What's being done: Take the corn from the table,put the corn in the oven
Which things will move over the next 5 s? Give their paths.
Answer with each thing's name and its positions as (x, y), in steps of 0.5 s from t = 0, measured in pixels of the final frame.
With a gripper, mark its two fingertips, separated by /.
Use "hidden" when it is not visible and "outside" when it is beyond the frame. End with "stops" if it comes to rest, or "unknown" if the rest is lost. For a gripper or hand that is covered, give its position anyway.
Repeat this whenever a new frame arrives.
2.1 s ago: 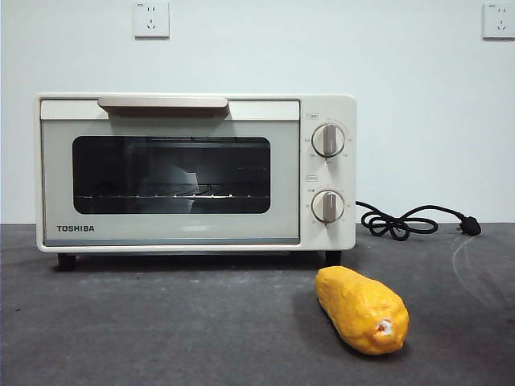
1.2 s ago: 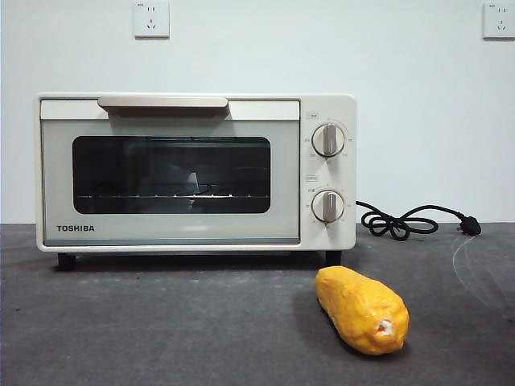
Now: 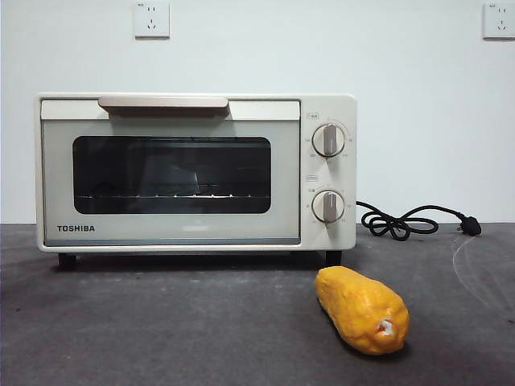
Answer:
yellow corn: (362, 310) (362, 310) (362, 310) (362, 310) (336, 270) (290, 199) hidden hidden hidden hidden hidden
oven door with glass window: (171, 171) (171, 171) (171, 171) (171, 171) (171, 171) (171, 171) (171, 171) (171, 171) (169, 171) (166, 171) (159, 184)
left gripper: outside outside outside outside outside outside (121, 39)/(124, 33) (141, 77)/(145, 72) (151, 101)/(156, 97) (146, 103)/(150, 99) (145, 93)/(150, 88)
right gripper: outside outside outside (308, 172)/(401, 201) (283, 232)/(365, 235) (254, 193)/(311, 188) outside outside outside outside outside

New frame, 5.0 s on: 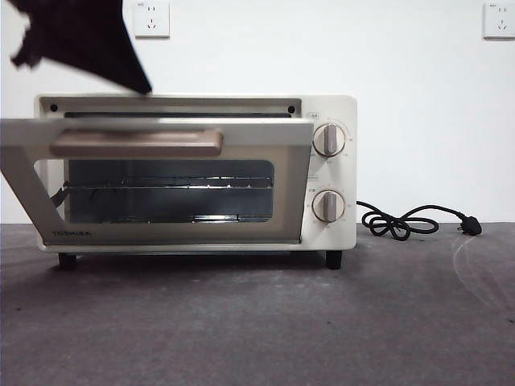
yellow corn: hidden hidden hidden (113, 3) (118, 65) (152, 133) (185, 161) (195, 182) stops
oven door with glass window: (159, 181) (161, 252) (161, 262) stops
left gripper: (145, 93)/(150, 88) outside outside outside outside outside outside outside outside outside (21, 27)/(26, 20)
right gripper: outside outside outside outside (114, 54)/(98, 68) (144, 126)/(136, 142) (177, 156)/(174, 171) (170, 163)/(183, 182) (114, 178)/(127, 195) (129, 29)/(133, 40) outside

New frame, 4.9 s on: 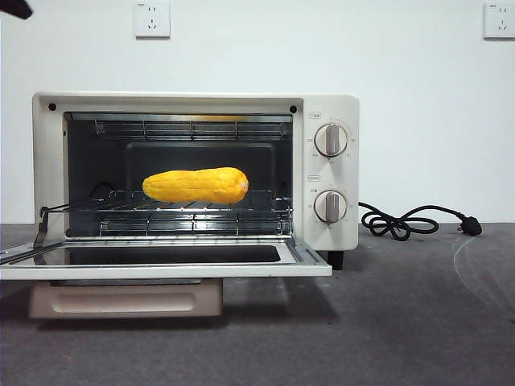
yellow corn: (196, 186) (196, 186) (196, 186) (196, 186) (196, 186) (196, 186) (196, 185) hidden (207, 171) (207, 179) (206, 179)
oven door with glass window: (161, 262) (161, 262) (161, 262) (161, 262) (161, 262) (161, 262) (163, 259) (168, 213) (172, 174) stops
left gripper: (26, 18)/(32, 12) (2, 58)/(4, 52) outside outside outside outside outside (2, 222)/(3, 216) (22, 154)/(25, 148) (33, 124)/(37, 118) (40, 123)/(44, 117)

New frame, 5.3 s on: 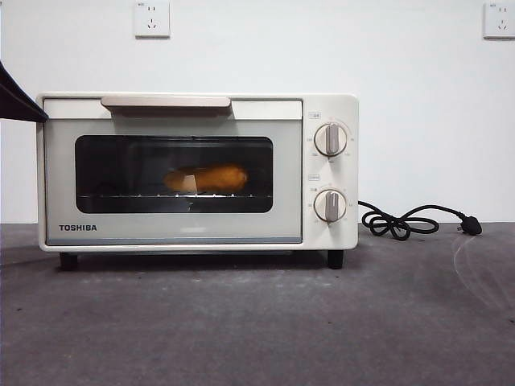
left gripper: (44, 122)/(48, 117) (42, 120)/(46, 114) (16, 35)/(20, 31) outside outside outside outside outside outside outside outside

